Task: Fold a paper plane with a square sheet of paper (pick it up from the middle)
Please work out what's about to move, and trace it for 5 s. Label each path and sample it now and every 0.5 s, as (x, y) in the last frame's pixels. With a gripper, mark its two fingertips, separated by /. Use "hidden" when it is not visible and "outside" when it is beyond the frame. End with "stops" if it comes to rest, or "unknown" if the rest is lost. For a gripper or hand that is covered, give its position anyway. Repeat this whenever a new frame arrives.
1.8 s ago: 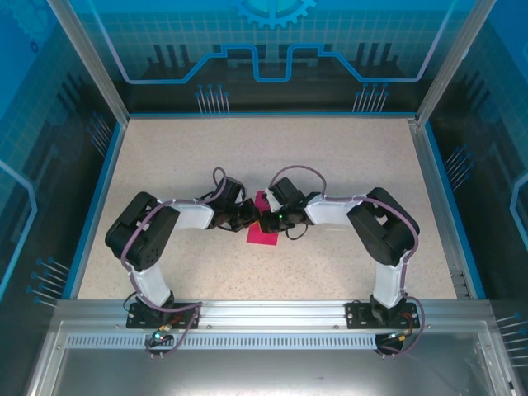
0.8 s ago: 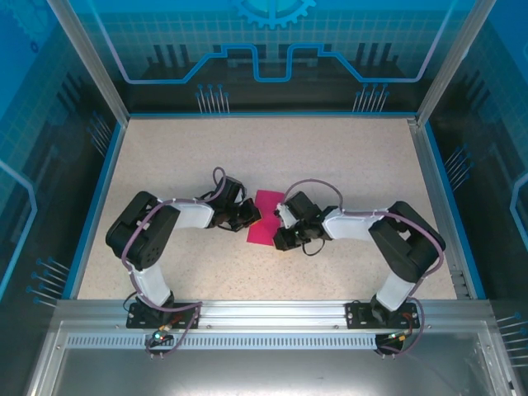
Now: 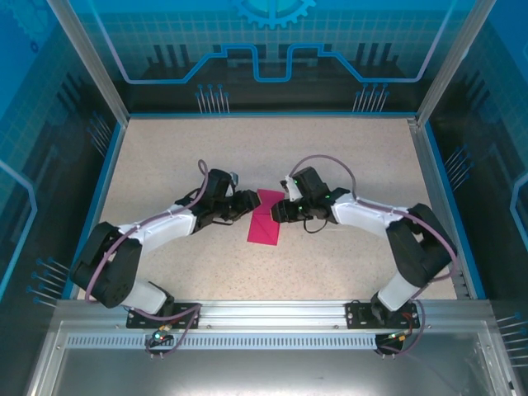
pink sheet of paper: (266, 218) (267, 218) (268, 217) (269, 217) (269, 217) (269, 216) (252, 199) (236, 185) (248, 195) (264, 204) (272, 210)
robot's left gripper: (250, 209)/(259, 203) (251, 223)/(261, 216) (259, 221)/(267, 216) (267, 218)/(271, 215) (267, 217)/(272, 214) (265, 218)/(269, 217) (264, 202)/(264, 202) (245, 188)/(246, 188) (263, 208)/(264, 208) (272, 213)/(283, 218) (248, 202)/(266, 200)
robot's right gripper: (274, 215)/(283, 214) (272, 218)/(275, 218) (279, 217)/(280, 217) (279, 217)/(280, 217) (278, 213)/(281, 213) (283, 211)/(287, 211) (294, 201)/(310, 202) (327, 197)/(349, 202) (341, 200)/(363, 208) (344, 202)/(366, 211) (303, 215)/(322, 221)

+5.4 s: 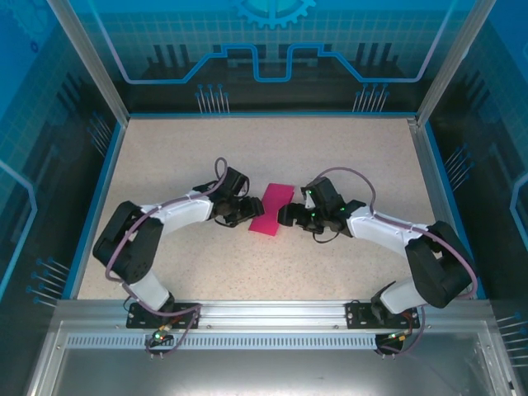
pink sheet of paper: (272, 210) (272, 210) (272, 211) (274, 212) (275, 212) (276, 212) (278, 211) (279, 211) (279, 211) (282, 216) (284, 218)
robot's left gripper: (246, 219)/(260, 213) (253, 225)/(264, 219) (247, 227)/(261, 221) (254, 231)/(266, 226) (253, 229)/(265, 225) (254, 231)/(260, 229) (260, 232)/(266, 229) (257, 228)/(263, 225) (255, 225)/(261, 223) (261, 222)/(267, 219) (274, 217)/(277, 216)
robot's right gripper: (280, 219)/(299, 224) (281, 218)/(300, 224) (281, 219)/(300, 225) (279, 221)/(299, 228) (277, 223)/(295, 231) (278, 223)/(295, 231) (277, 225)/(294, 233) (277, 228)/(291, 235) (283, 231)/(290, 235) (293, 237)/(293, 237) (298, 239)/(300, 240)

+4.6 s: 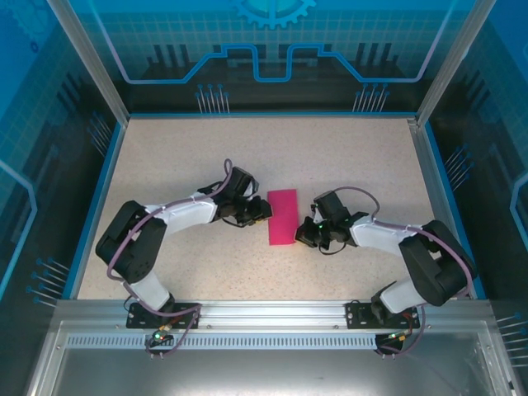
robot's left gripper: (265, 218)/(271, 216) (274, 219)/(277, 217) (273, 221)/(277, 219) (273, 221)/(277, 219) (274, 213)/(278, 211) (272, 209)/(276, 208) (271, 208)/(275, 207) (268, 214)/(271, 213) stops
robot's right gripper: (296, 239)/(296, 239) (297, 238)/(300, 240) (297, 234)/(299, 236) (298, 235)/(298, 235) (294, 230)/(294, 230) (296, 231)/(296, 231) (299, 237)/(299, 237) (292, 233)/(292, 233) (277, 224)/(277, 224) (273, 221)/(273, 221) (272, 222)/(272, 222)

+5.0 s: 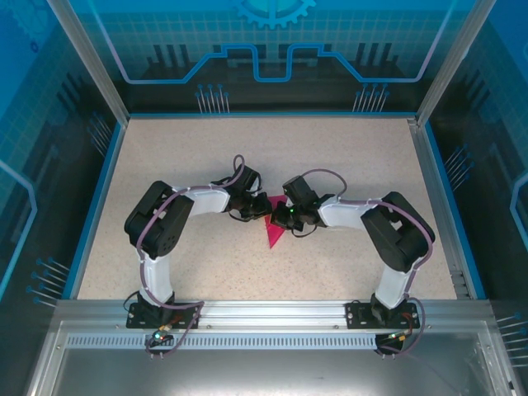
robot's left gripper: (268, 214)/(270, 213) (268, 214)/(270, 213) (268, 214)/(270, 213) (248, 203)/(251, 201) (242, 218)/(245, 216) (250, 219)/(253, 217) (262, 226)/(263, 225) (267, 227)/(268, 227) stops

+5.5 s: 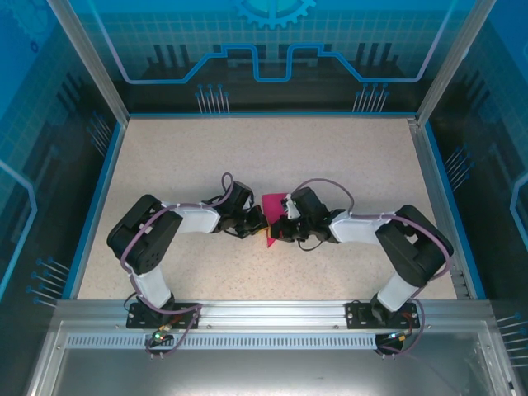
robot's right gripper: (270, 235)/(270, 235) (269, 242)/(269, 242) (269, 244)/(269, 244) (268, 248)/(268, 248) (271, 235)/(271, 235) (273, 237)/(273, 237) (280, 228)/(280, 228) (284, 221)/(284, 221) (293, 215)/(293, 215) (291, 208)/(291, 208) (276, 228)/(276, 228)

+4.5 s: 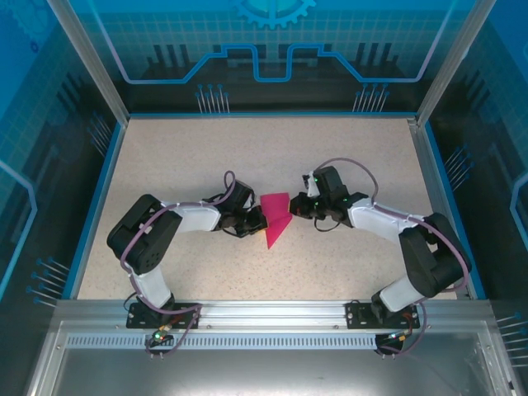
robot's left gripper: (265, 228)/(265, 227) (263, 227)/(263, 227) (266, 229)/(267, 228) (267, 240)/(267, 240) (267, 240)/(268, 240) (267, 241)/(267, 240) (266, 241)/(267, 241) (266, 241)/(267, 241) (266, 241)/(266, 241) (264, 244)/(265, 244) (259, 251)/(260, 251)
robot's right gripper: (290, 209)/(290, 209) (276, 228)/(276, 228) (275, 228)/(275, 228) (275, 228)/(275, 228) (271, 233)/(271, 233) (272, 233)/(272, 233) (283, 219)/(283, 219) (287, 201)/(287, 201) (276, 225)/(276, 225) stops

